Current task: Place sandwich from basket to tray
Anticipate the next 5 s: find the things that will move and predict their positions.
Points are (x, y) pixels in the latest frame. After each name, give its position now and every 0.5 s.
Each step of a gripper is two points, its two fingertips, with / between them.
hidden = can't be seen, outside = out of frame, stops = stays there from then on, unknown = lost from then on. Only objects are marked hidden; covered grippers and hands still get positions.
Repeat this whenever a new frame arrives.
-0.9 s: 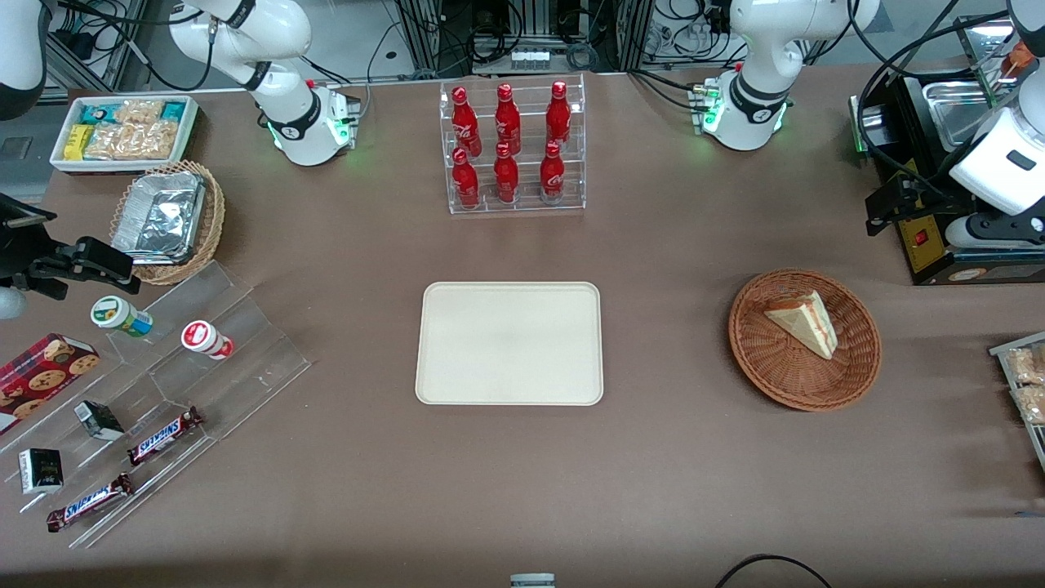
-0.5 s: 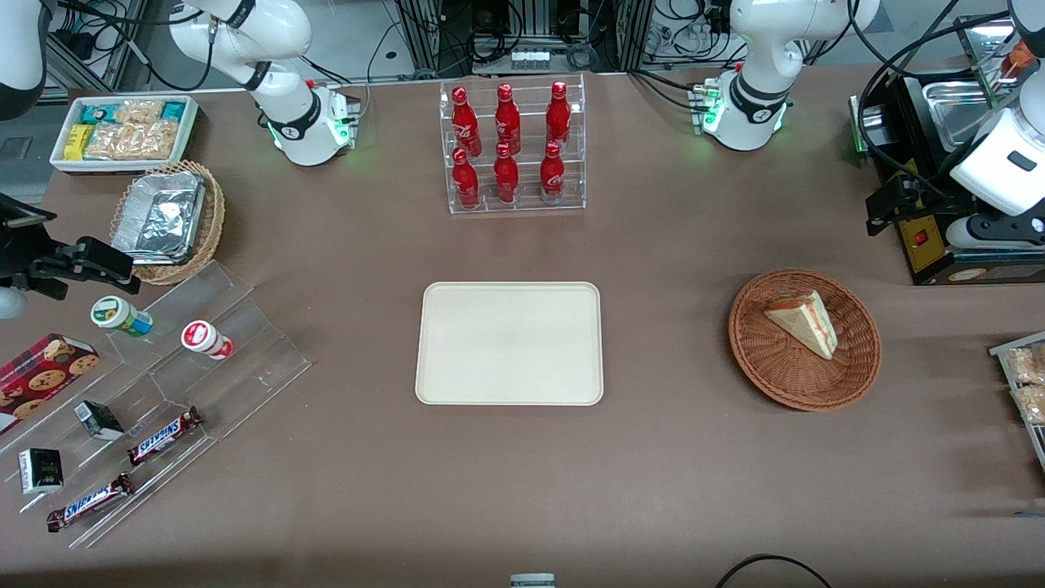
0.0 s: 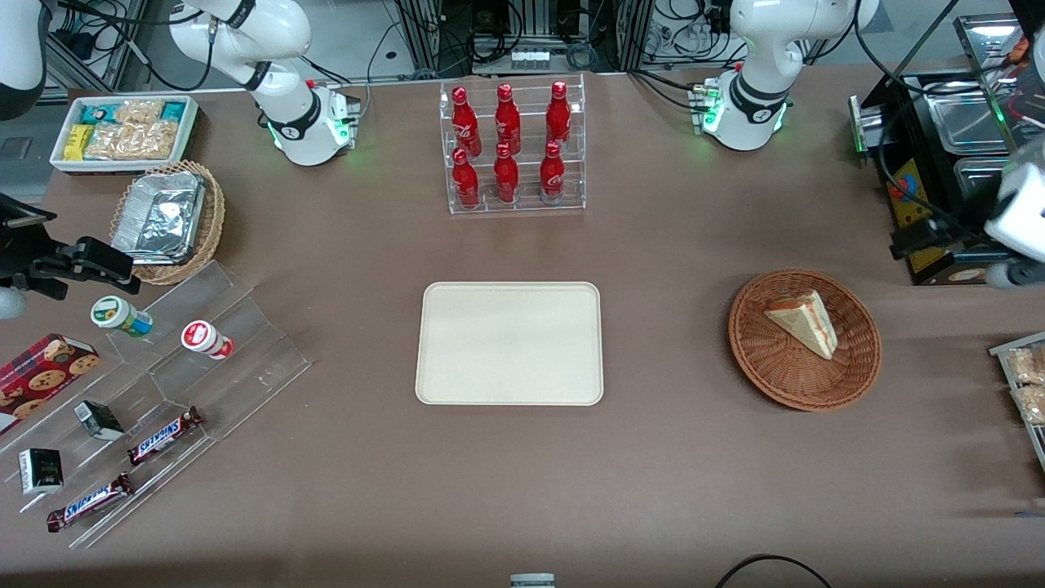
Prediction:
triangular sandwich: (803, 322) (803, 322) (803, 322) (803, 322) (803, 322) (798, 332) (724, 351) (611, 352) (573, 350) (563, 350) (563, 350)
gripper: (898, 255)/(963, 242) (879, 308)/(926, 279) (838, 326)/(870, 294) (806, 331)/(833, 299) (794, 328)/(818, 300) (813, 321)/(823, 309) (716, 344)/(727, 337) (600, 335)/(611, 333) (569, 331)/(582, 332) (561, 339)/(574, 339) (553, 340)/(579, 340)

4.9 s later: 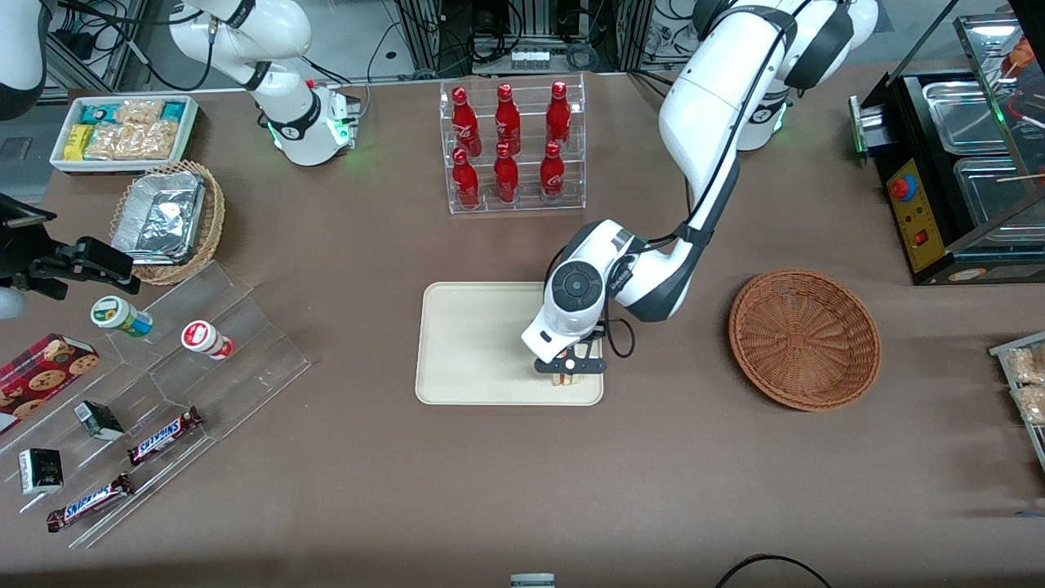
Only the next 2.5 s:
gripper: (557, 339)/(576, 339) (556, 350)/(603, 345) (674, 348)/(727, 334) (792, 313)/(849, 299) (825, 264)/(889, 257) (855, 226)/(925, 223)

